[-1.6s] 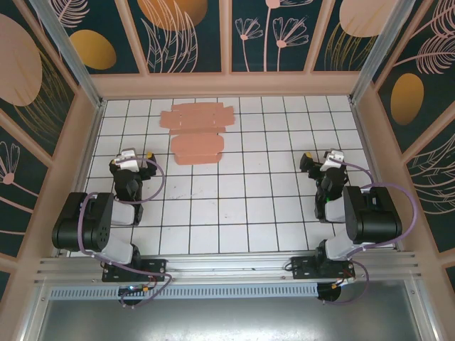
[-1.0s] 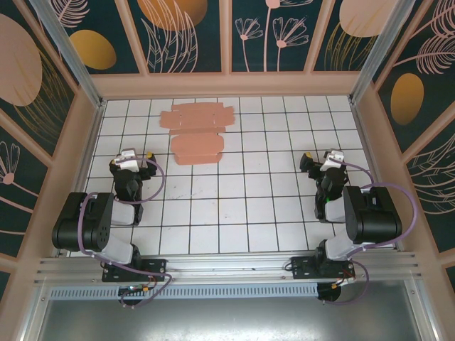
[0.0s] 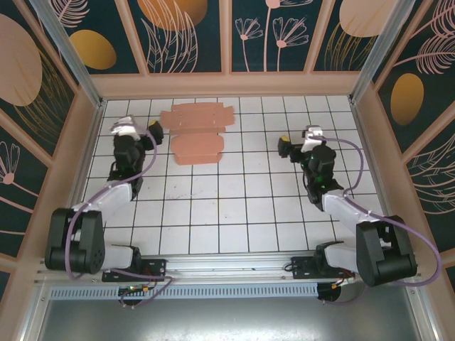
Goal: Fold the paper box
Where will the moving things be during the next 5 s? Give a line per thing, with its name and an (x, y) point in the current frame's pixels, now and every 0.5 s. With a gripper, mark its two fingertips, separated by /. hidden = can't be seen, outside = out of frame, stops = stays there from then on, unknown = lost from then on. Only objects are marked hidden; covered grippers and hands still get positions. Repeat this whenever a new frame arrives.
pink paper box: (197, 131) (196, 134) (195, 137) (193, 146) (188, 161) (187, 162) (187, 161) (203, 165) (209, 171) stops
robot's left gripper: (130, 129)/(153, 122) (171, 127)/(190, 118) (184, 147)/(202, 137) (179, 167)/(197, 158) (167, 178)/(187, 168) (160, 183)/(180, 172) (160, 183)/(180, 172) (164, 178)/(183, 167) (173, 174)/(192, 164) (172, 172)/(189, 158) (174, 178)/(190, 165)
robot's right gripper: (285, 137)/(310, 135) (260, 150)/(284, 143) (262, 150)/(286, 144) (262, 148)/(285, 144) (239, 132)/(255, 130) (227, 138)/(233, 140) (228, 140)/(228, 140) (255, 157)/(255, 157) (260, 155)/(274, 164) (232, 130)/(244, 132) (226, 144)/(233, 145)

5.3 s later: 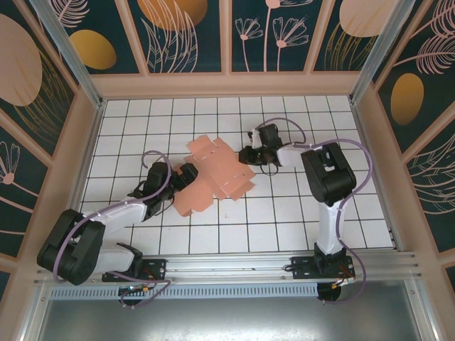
pink paper box: (209, 175) (207, 183) (207, 183) (207, 182) (207, 182) (221, 174) (235, 165) (236, 166) (235, 166) (234, 164) (232, 163)
robot's left gripper: (177, 182)/(193, 170) (183, 175)/(201, 164) (200, 173)/(210, 169) (200, 181)/(207, 178) (200, 180)/(208, 177) (192, 174)/(210, 167) (191, 175)/(209, 167) (190, 175)/(208, 166) (190, 175)/(207, 166) (188, 159)/(208, 155) (207, 133)/(218, 138)
robot's right gripper: (240, 158)/(242, 159) (241, 187)/(246, 187) (243, 173)/(251, 176) (239, 174)/(246, 178) (239, 178)/(239, 178) (249, 171)/(249, 171) (264, 160)/(264, 160) (263, 160)/(263, 160) (261, 159)/(261, 159) (264, 153)/(264, 153) (263, 150)/(263, 150)

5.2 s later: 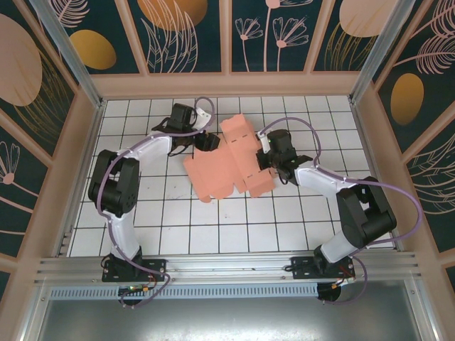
pink paper box: (232, 162) (231, 163) (230, 164) (230, 165) (230, 166) (231, 164) (233, 160) (238, 164) (243, 168) stops
robot's left gripper: (208, 136)/(218, 142) (213, 139)/(220, 143) (218, 144)/(218, 145) (219, 154)/(220, 156) (221, 154)/(223, 156) (216, 130)/(235, 140) (207, 136)/(228, 137) (210, 167)/(228, 166) (216, 170)/(227, 169) stops
robot's right gripper: (262, 151)/(262, 151) (260, 153)/(260, 153) (260, 154)/(260, 154) (259, 156)/(259, 156) (259, 155)/(259, 155) (260, 154)/(260, 154) (263, 153)/(263, 153) (267, 161)/(277, 162) (272, 138)/(280, 139) (270, 140)/(274, 140) (267, 142)/(267, 142)

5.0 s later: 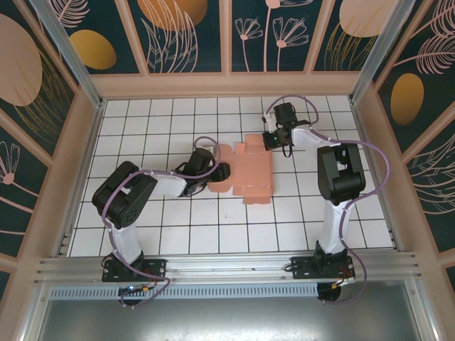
robot's right gripper: (267, 142)/(267, 142) (265, 147)/(268, 145) (283, 131)/(291, 135) (273, 143)/(280, 147) (266, 148)/(276, 152) (266, 152)/(273, 154) (266, 154)/(272, 155) (267, 157)/(276, 159) (271, 163)/(281, 165) (275, 164)/(276, 164) (273, 163)/(276, 164)

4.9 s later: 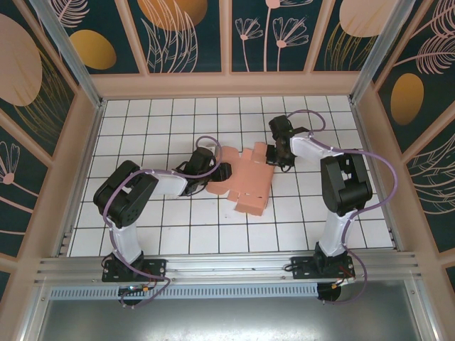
pink paper box: (241, 176) (242, 175) (242, 175) (242, 175) (243, 174) (245, 171) (247, 168) (238, 168) (229, 169) (228, 180) (227, 183)
robot's left gripper: (217, 170)/(229, 169) (217, 170)/(229, 169) (218, 170)/(230, 169) (218, 170)/(230, 169) (218, 170)/(230, 169) (218, 170)/(230, 170) (212, 167)/(232, 166) (187, 156)/(207, 152) (161, 155)/(178, 146) (165, 150)/(182, 141) (168, 149)/(184, 139)
robot's right gripper: (273, 163)/(275, 164) (269, 147)/(282, 151) (271, 163)/(283, 166) (270, 181)/(278, 184) (271, 184)/(274, 186) (273, 184)/(273, 184) (276, 171)/(276, 171) (268, 153)/(268, 153) (245, 149)/(245, 149) (244, 162)/(244, 162) (241, 162)/(241, 162)

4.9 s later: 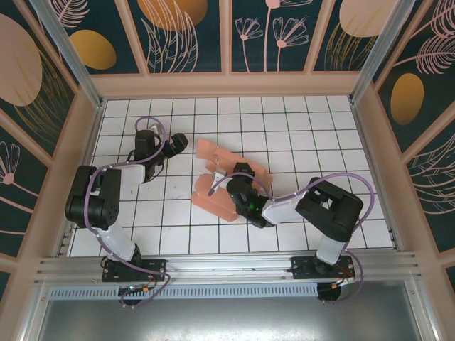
robot's left gripper: (168, 148)/(184, 139) (169, 146)/(185, 137) (177, 146)/(190, 138) (192, 156)/(202, 153) (193, 168)/(203, 166) (196, 167)/(205, 166) (201, 167)/(208, 167) (204, 168)/(210, 168) stops
robot's right gripper: (241, 162)/(241, 162) (236, 164)/(236, 164) (235, 163)/(235, 163) (237, 165)/(237, 165) (238, 165)/(238, 165) (237, 165)/(237, 165) (237, 165)/(237, 165) (235, 165)/(235, 165) (234, 165)/(234, 165) stops

